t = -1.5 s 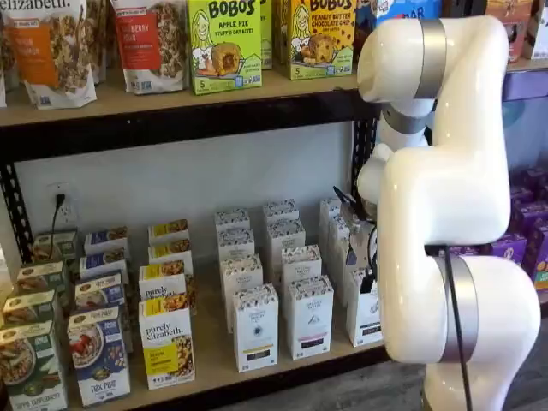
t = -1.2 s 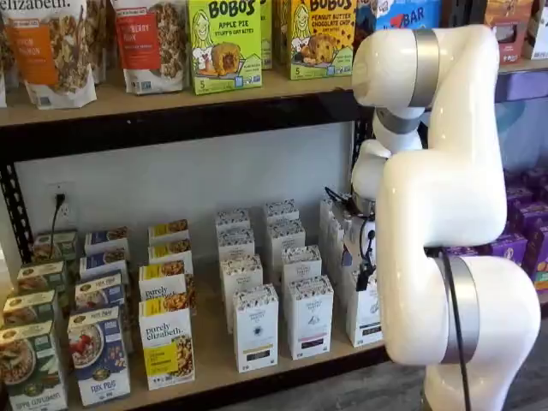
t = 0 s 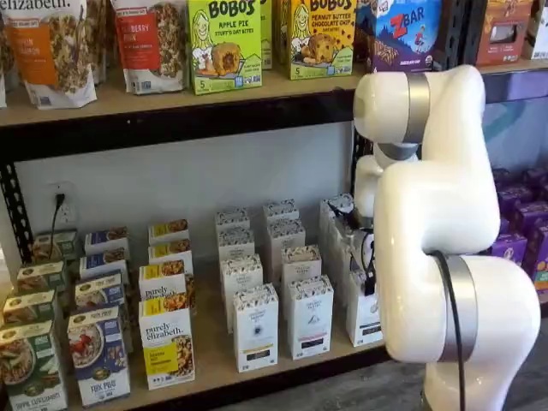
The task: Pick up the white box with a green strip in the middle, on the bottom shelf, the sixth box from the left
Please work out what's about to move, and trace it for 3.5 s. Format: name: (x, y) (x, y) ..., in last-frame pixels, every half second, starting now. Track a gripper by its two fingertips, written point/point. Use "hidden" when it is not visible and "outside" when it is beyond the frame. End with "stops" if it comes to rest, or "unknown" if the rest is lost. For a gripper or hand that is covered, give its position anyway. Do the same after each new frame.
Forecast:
white box with green strip: (369, 307) (369, 307) (369, 307) (369, 307) (369, 307) (368, 309) (366, 313) (363, 319)
robot gripper: (369, 295)/(361, 276) (372, 303)/(363, 283) (371, 306)/(363, 288) (369, 305)/(364, 290) (368, 303)/(364, 293) (366, 305)/(363, 295) (363, 307)/(360, 298) (361, 311)/(357, 302)

